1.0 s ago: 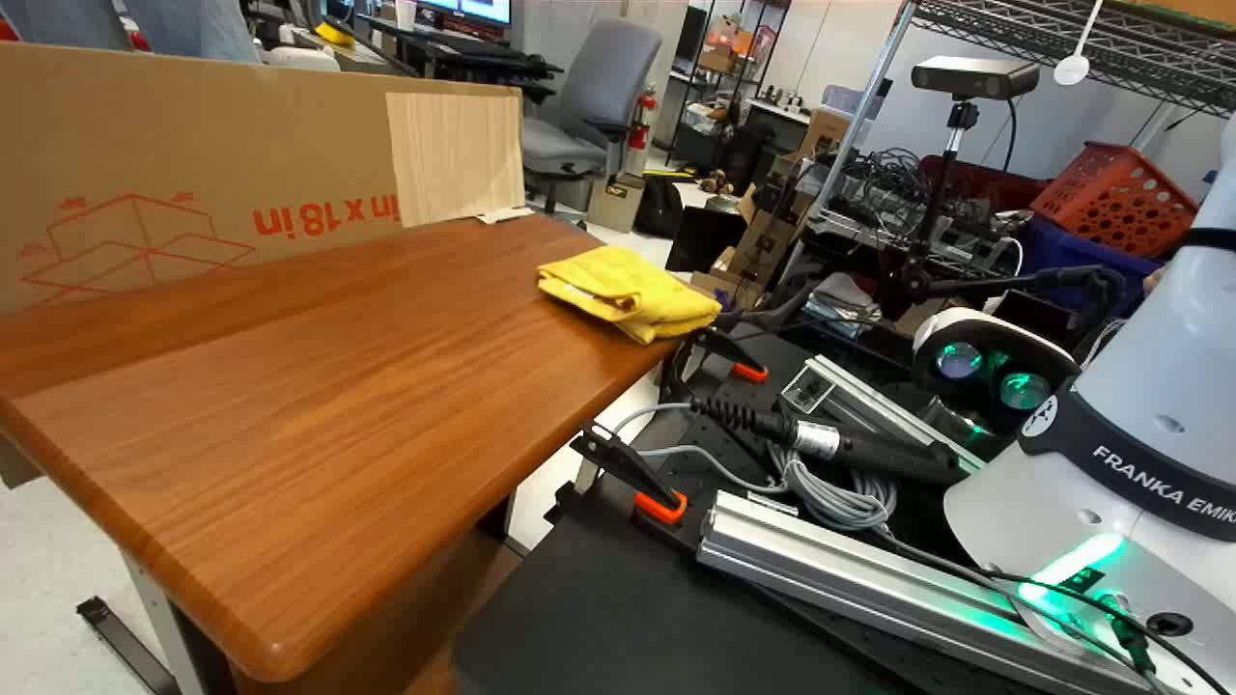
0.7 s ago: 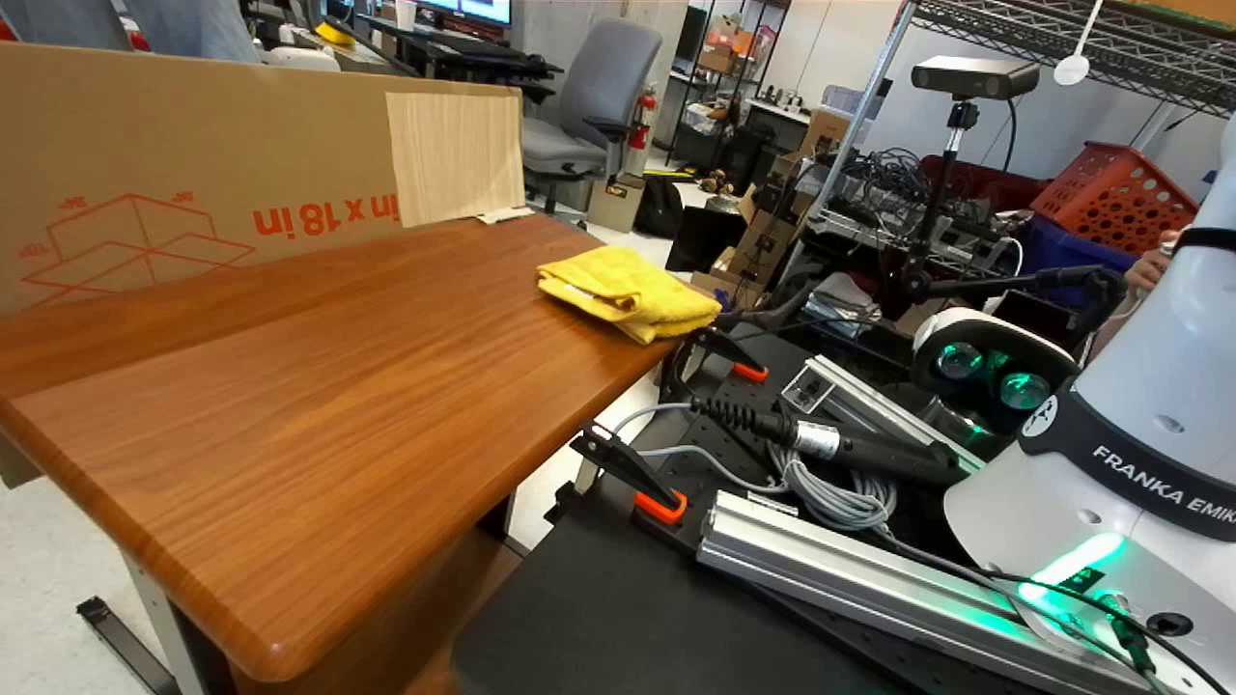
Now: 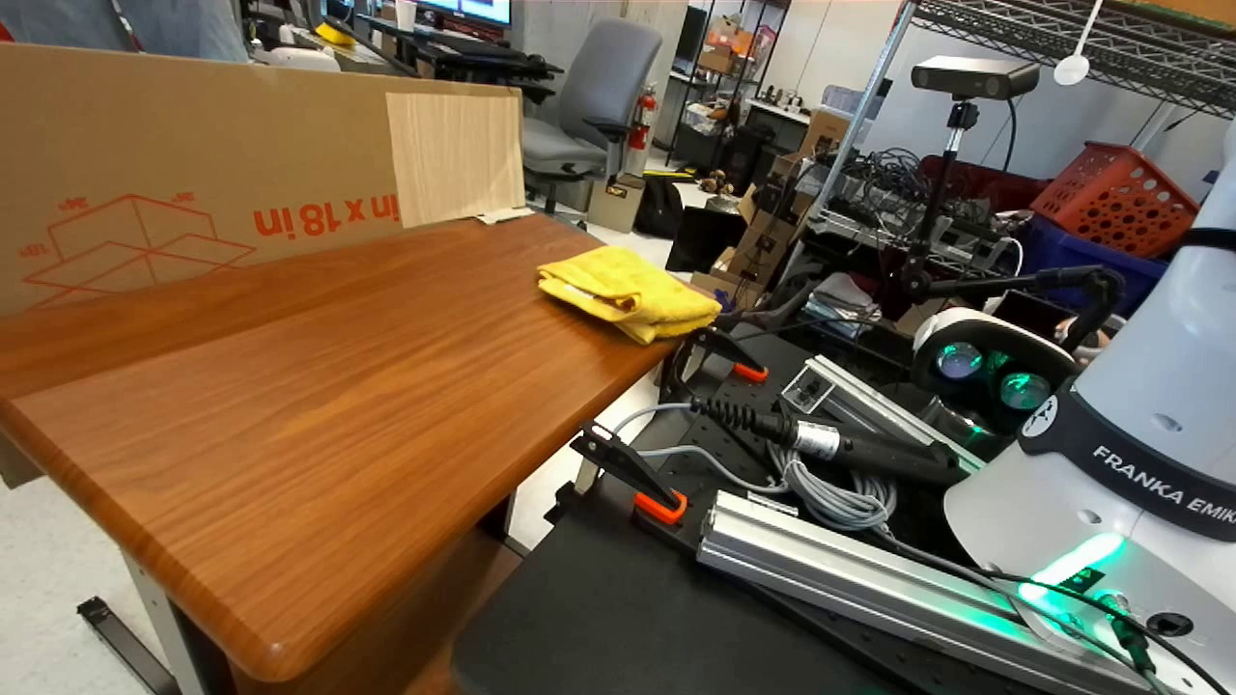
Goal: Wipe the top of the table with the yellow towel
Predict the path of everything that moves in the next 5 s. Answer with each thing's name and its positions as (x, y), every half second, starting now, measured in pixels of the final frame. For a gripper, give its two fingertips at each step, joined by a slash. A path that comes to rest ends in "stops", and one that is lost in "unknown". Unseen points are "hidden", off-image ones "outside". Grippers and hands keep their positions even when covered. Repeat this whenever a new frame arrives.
yellow towel: (628, 293) (628, 293) (628, 293) (630, 295) (632, 297) (627, 302) (535, 347) (497, 363) (500, 357) (346, 379) (238, 382)
gripper: outside (727, 66)/(664, 58) (733, 133)/(672, 129) (675, 167)/(605, 146) (673, 280)/(605, 276) (672, 317)/(607, 322) (609, 335)/(538, 357) (555, 335)/(474, 362) (566, 355)/(483, 364) (436, 388)/(327, 388) (358, 388)/(231, 383)

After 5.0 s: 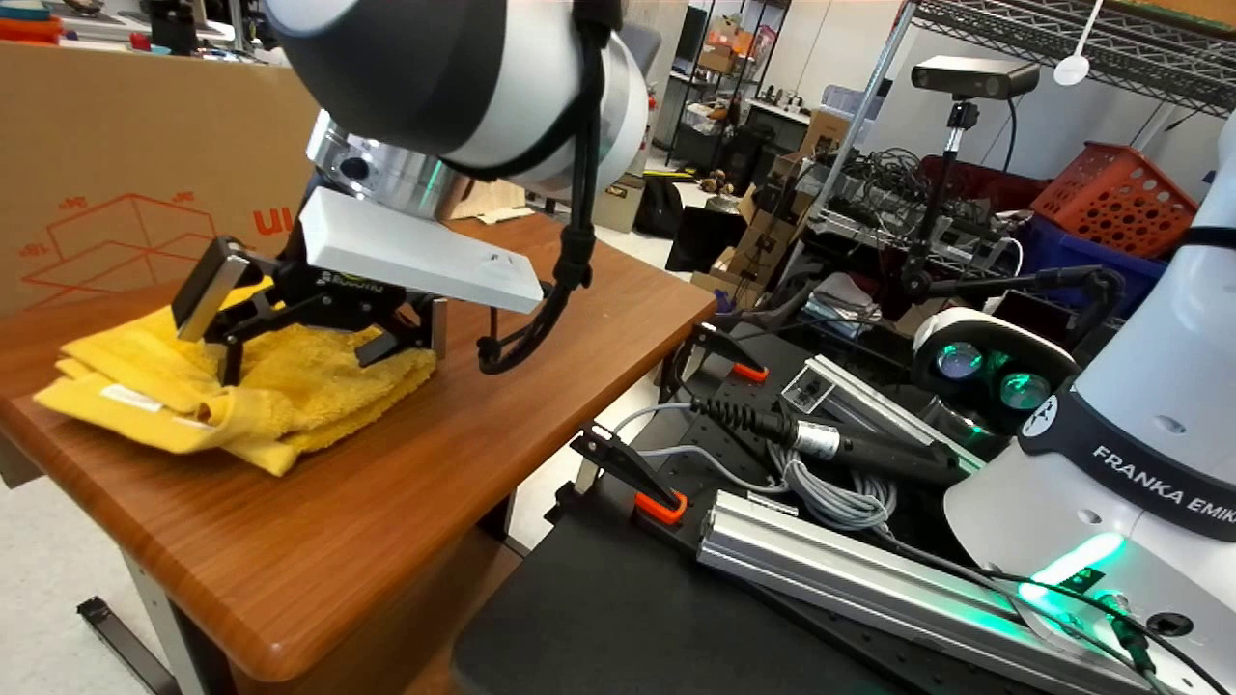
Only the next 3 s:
yellow towel: (238, 382) (330, 314) (472, 273) (593, 261) (587, 292) (543, 342) (450, 392)
gripper: (358, 388)/(231, 383) (394, 328)/(292, 307) (531, 299)/(460, 276) (628, 289)/(571, 268) (628, 323)/(562, 306) (598, 364)/(521, 359) (511, 407)/(416, 424)

